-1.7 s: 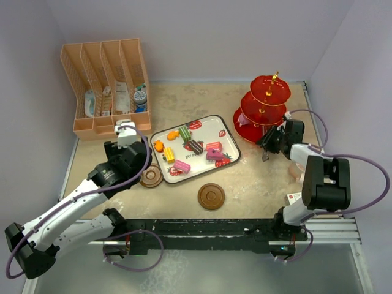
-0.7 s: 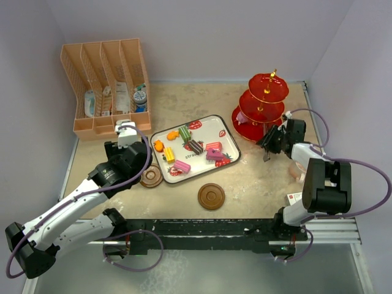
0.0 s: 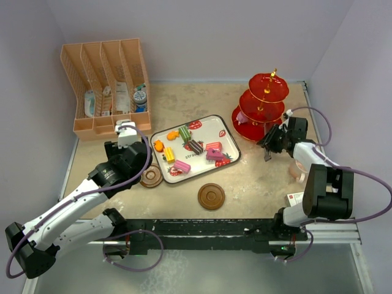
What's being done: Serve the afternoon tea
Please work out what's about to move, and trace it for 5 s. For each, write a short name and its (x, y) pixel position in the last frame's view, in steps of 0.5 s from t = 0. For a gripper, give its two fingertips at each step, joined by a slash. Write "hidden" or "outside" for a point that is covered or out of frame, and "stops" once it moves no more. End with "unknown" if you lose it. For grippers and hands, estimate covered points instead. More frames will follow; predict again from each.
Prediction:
metal tongs: (266, 138) (265, 138) (265, 135) (268, 139) (265, 147) (253, 155) (236, 163) (234, 164) (233, 165) (232, 166) (229, 171)
robot's right gripper: (258, 143)/(262, 145) (258, 147)/(261, 148) (258, 141)/(260, 142) (261, 144)/(265, 146) (257, 155)/(261, 156) (249, 162)/(253, 164) (232, 175)/(236, 174) (229, 176)/(234, 175) (228, 177)/(235, 176) (227, 178)/(235, 178) (223, 183)/(231, 182)

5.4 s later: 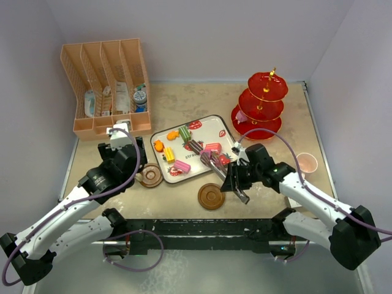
metal tongs: (224, 176) (225, 174) (228, 174) (233, 176) (231, 173) (230, 172) (230, 179) (231, 184) stops
purple cake slice: (209, 156) (208, 158) (208, 160) (210, 162) (210, 162) (211, 162) (217, 161) (222, 161) stops
robot's right gripper: (221, 190)/(227, 190) (220, 190)/(225, 189) (225, 184)/(231, 184) (226, 188)/(233, 189) (225, 190)/(231, 191) (220, 186)/(226, 185) (221, 192)/(228, 191) (225, 195)/(231, 196) (228, 197)/(235, 198) (228, 195)/(235, 195) (227, 194)/(235, 194)

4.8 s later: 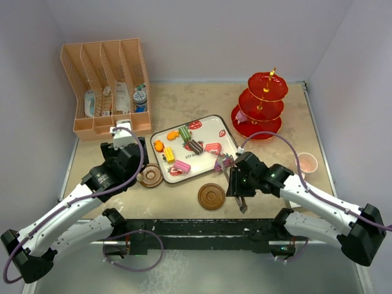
metal tongs: (233, 183) (232, 181) (233, 178) (236, 176) (235, 177) (233, 175) (234, 176) (235, 176) (236, 176) (238, 175) (241, 171)
purple cake slice: (222, 163) (221, 163) (222, 162) (223, 160) (223, 161) (222, 161) (224, 161) hidden hidden hidden (234, 148)
robot's right gripper: (227, 194)/(236, 195) (227, 194)/(233, 194) (229, 187)/(237, 187) (231, 186)/(240, 186) (231, 190)/(240, 189) (229, 188)/(238, 188) (230, 192)/(239, 191) (233, 188)/(238, 187) (233, 189)/(242, 189) (235, 189)/(241, 189) (237, 181)/(242, 181)

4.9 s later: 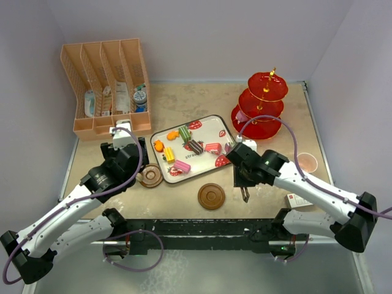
metal tongs: (239, 173) (258, 158) (270, 146) (274, 144) (276, 142) (272, 139) (270, 137) (270, 138) (271, 143) (263, 154) (251, 165)
purple cake slice: (231, 149) (257, 135) (272, 125) (276, 125) (277, 124) (271, 122) (268, 122) stops
robot's right gripper: (236, 183)/(241, 183) (257, 164)/(261, 165) (262, 153)/(266, 155) (266, 153)/(270, 155) (268, 151)/(272, 153) (264, 144)/(268, 146) (262, 143)/(266, 145) (263, 143)/(269, 145) (264, 149)/(270, 152) (258, 161)/(263, 163) (247, 174)/(252, 176)

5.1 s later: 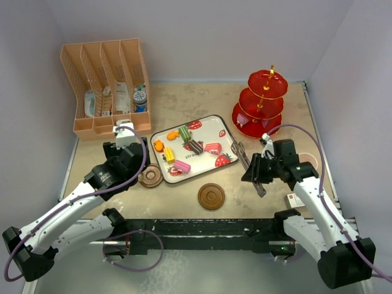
metal tongs: (248, 168) (243, 164) (238, 160) (233, 156) (229, 147) (234, 151) (234, 166) (233, 160) (232, 151) (233, 149) (231, 153)
coral pink cake slice: (213, 148) (214, 147) (214, 146) (214, 145) (214, 140) stops
robot's right gripper: (243, 178)/(248, 179) (233, 175)/(238, 175) (230, 174)/(234, 174) (230, 168)/(234, 168) (225, 158)/(229, 158) (230, 159)/(234, 159) (230, 178)/(235, 178) (228, 172)/(232, 172) (227, 160)/(231, 160) (229, 158)/(236, 158) (227, 164)/(234, 163)

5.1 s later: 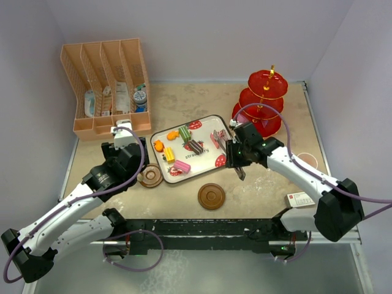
metal tongs: (230, 154) (229, 156) (228, 157) (228, 157) (229, 155) (238, 155) (247, 153) (255, 151) (259, 149) stops
coral pink cake slice: (216, 138) (216, 138) (217, 138) (218, 137) (220, 134) (231, 129) (241, 127) (252, 127) (257, 127) stops
robot's right gripper: (226, 165)/(233, 164) (226, 168)/(233, 167) (225, 170)/(231, 169) (226, 170)/(232, 169) (227, 168)/(232, 167) (232, 166)/(236, 166) (247, 167)/(251, 167) (253, 161)/(256, 162) (253, 159)/(257, 161) stops

